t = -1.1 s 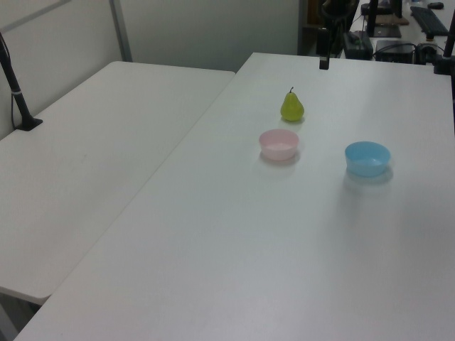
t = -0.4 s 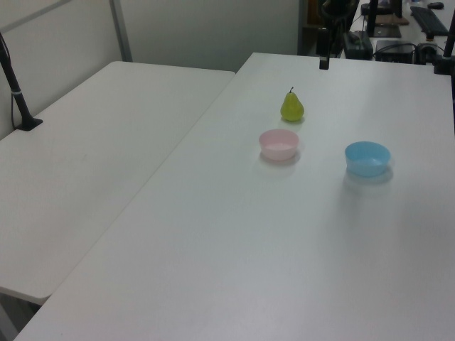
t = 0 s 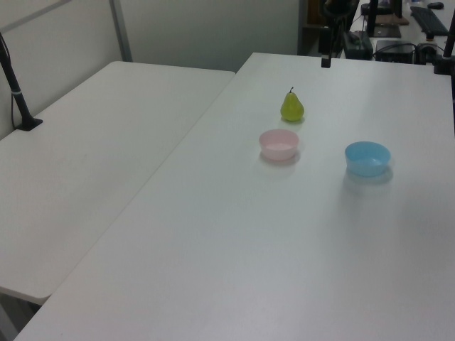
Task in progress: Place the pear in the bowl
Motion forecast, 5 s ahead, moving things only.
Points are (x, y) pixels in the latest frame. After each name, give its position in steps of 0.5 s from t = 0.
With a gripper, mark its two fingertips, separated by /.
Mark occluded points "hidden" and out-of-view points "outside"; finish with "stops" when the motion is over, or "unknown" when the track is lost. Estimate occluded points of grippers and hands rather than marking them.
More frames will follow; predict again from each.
green pear: (292, 108) (292, 108) (292, 108) (292, 108) (292, 108) (292, 107) (290, 102) (293, 85) (286, 88) (280, 106) (279, 125)
gripper: (335, 53)/(326, 67) (326, 51)/(320, 65) (312, 73)/(304, 87) (301, 88)/(294, 102) (296, 96)/(288, 111) (293, 105)/(287, 117) (292, 103)/(285, 114) (293, 83)/(287, 94) (288, 80)/(282, 91) (281, 105)/(273, 116) (280, 121)/(273, 134)

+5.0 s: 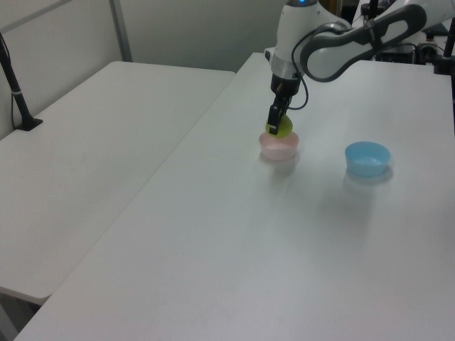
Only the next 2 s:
green pear: (279, 124) (279, 138) stops
gripper: (280, 120)/(273, 132) (278, 134)/(271, 147) (279, 133)/(271, 149) (281, 115)/(272, 132) (308, 74)/(298, 90)

